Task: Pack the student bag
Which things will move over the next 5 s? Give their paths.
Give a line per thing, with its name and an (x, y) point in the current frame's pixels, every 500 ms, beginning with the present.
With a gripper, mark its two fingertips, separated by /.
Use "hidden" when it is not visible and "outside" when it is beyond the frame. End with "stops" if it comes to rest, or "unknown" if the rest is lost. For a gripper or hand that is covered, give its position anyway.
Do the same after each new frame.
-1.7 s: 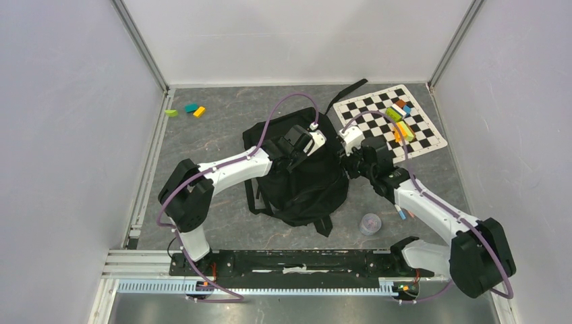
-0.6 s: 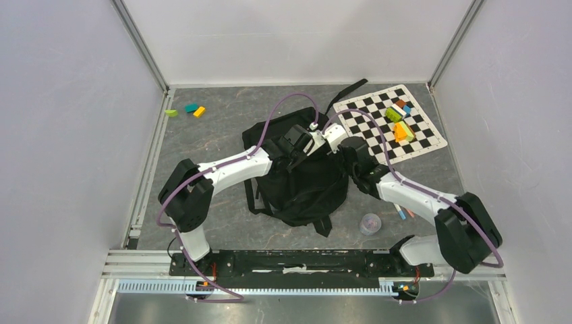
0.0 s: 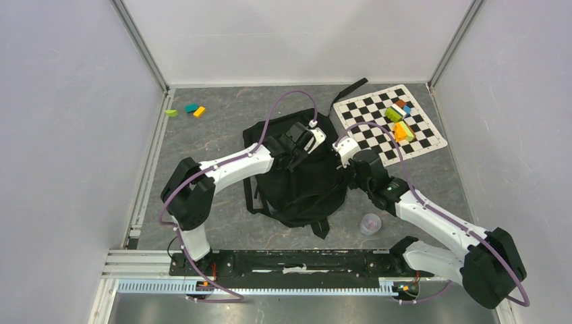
black backpack: (297, 170) (297, 173) (296, 174) (295, 173) (295, 173) (295, 173) (294, 173) (289, 176) stops
robot's left gripper: (289, 159)/(289, 159) (287, 158)/(299, 169) (309, 159)/(330, 169) (330, 176)/(351, 179) (348, 181)/(348, 181) (353, 175)/(353, 175) (352, 158)/(352, 158) (349, 125)/(349, 125) (329, 127)/(345, 130) (304, 161)/(323, 169) (311, 188)/(328, 198)
robot's right gripper: (345, 171)/(345, 171) (341, 180)/(341, 180) (342, 183)/(342, 183) (342, 185)/(342, 185) (342, 185)/(342, 185) (339, 185)/(339, 185) (326, 192)/(326, 192) (303, 205)/(303, 205) (304, 198)/(304, 198) (310, 196)/(310, 196) (310, 201)/(310, 201)

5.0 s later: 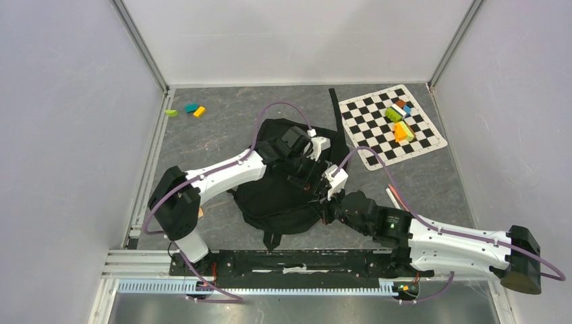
black backpack: (287, 177) (287, 176) (287, 175) (295, 177) (301, 174) (299, 170) (299, 170) (299, 170) (301, 170) (304, 166) (306, 157)
robot's left gripper: (311, 188)/(328, 197) (312, 194)/(327, 204) (320, 204)/(321, 205) (338, 195)/(338, 195) (345, 171)/(345, 171) (335, 149)/(340, 149) (323, 149)/(341, 156) (326, 184)/(339, 191) (340, 190)/(340, 190) (349, 168)/(349, 168) (337, 147)/(348, 152)
robot's right gripper: (309, 201)/(309, 201) (310, 202)/(310, 202) (313, 203)/(313, 203) (313, 202)/(313, 202) (311, 202)/(311, 202) (312, 197)/(312, 197) (321, 189)/(321, 189) (325, 192)/(325, 192) (320, 198)/(320, 198) (303, 219)/(303, 219) (311, 191)/(323, 184)

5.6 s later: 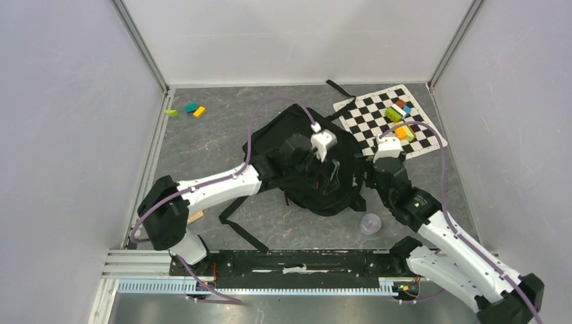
robot's left gripper: (321, 169)/(339, 184) (328, 190)/(345, 209) (329, 185)/(334, 190) (325, 175)/(325, 175) (328, 182)/(328, 182) stops
robot's right gripper: (356, 168)/(383, 165) (360, 182)/(385, 183) (358, 183)/(382, 184) (352, 185)/(374, 187) (335, 191)/(358, 192) (334, 184)/(359, 189) (349, 188)/(375, 193) (342, 187)/(367, 191) (333, 184)/(358, 188) (342, 193)/(365, 196) (357, 197)/(359, 197)

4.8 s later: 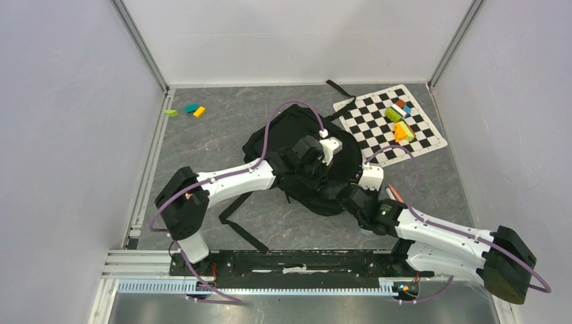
robot's left gripper: (326, 183)/(326, 183) (332, 196)/(332, 196) (335, 211)/(335, 211) (331, 205)/(341, 218) (327, 189)/(342, 209) (329, 176)/(346, 191) (341, 191)/(350, 202) (342, 185)/(348, 194) (345, 192)/(349, 200) (348, 196)/(349, 198) (348, 206)/(348, 206)
robot's right gripper: (350, 195)/(364, 197) (357, 196)/(358, 196) (352, 187)/(373, 188) (364, 173)/(388, 177) (350, 182)/(371, 185) (357, 189)/(357, 189) (356, 190)/(356, 190) (351, 193)/(351, 193) (349, 192)/(349, 192) (348, 192)/(348, 192) (343, 188)/(354, 191)

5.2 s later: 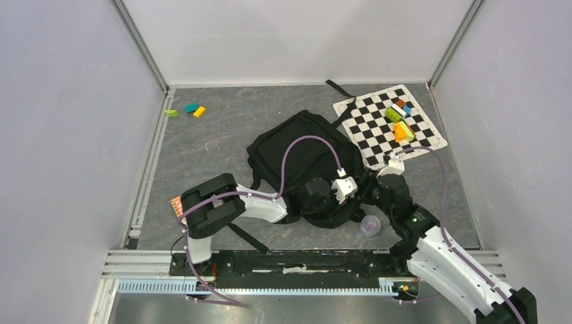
robot's left gripper: (347, 205)/(347, 205) (349, 205)/(349, 205) (342, 207)/(342, 207) (328, 213)/(328, 213) (310, 214)/(310, 214) (312, 214)/(312, 214) (313, 214)/(313, 214) (304, 208)/(304, 208) (282, 191)/(282, 191) (282, 194)/(282, 194) (297, 202)/(297, 202)
robot's right gripper: (346, 183)/(361, 186) (358, 181)/(368, 183) (362, 180)/(362, 180) (364, 177)/(364, 177) (366, 170)/(366, 170) (356, 169)/(374, 170) (341, 195)/(358, 195) (350, 186)/(350, 186) (353, 180)/(353, 180) (357, 175)/(357, 175) (363, 159)/(363, 159)

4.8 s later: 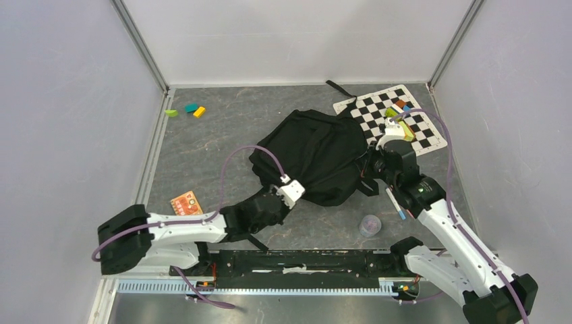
black backpack: (311, 158) (317, 161) (318, 162) (318, 162) (318, 162) (318, 162) (319, 163) (319, 163) (318, 164) (302, 169) (290, 172)
robot's left gripper: (291, 200)/(291, 200) (299, 202)/(299, 202) (299, 201)/(299, 201) (299, 199)/(299, 199) (291, 191)/(291, 191) (274, 182)/(291, 190) (255, 156)/(279, 158) (253, 154)/(274, 151) (267, 159)/(267, 159) (274, 192)/(274, 192) (278, 211)/(290, 216)
robot's right gripper: (359, 159)/(359, 159) (355, 160)/(379, 158) (327, 197)/(342, 179) (319, 212)/(329, 193) (327, 198)/(327, 198) (325, 202)/(336, 187) (354, 169)/(381, 163) (365, 183)/(387, 182) (366, 179)/(366, 179) (351, 149)/(351, 149) (299, 137)/(311, 129)

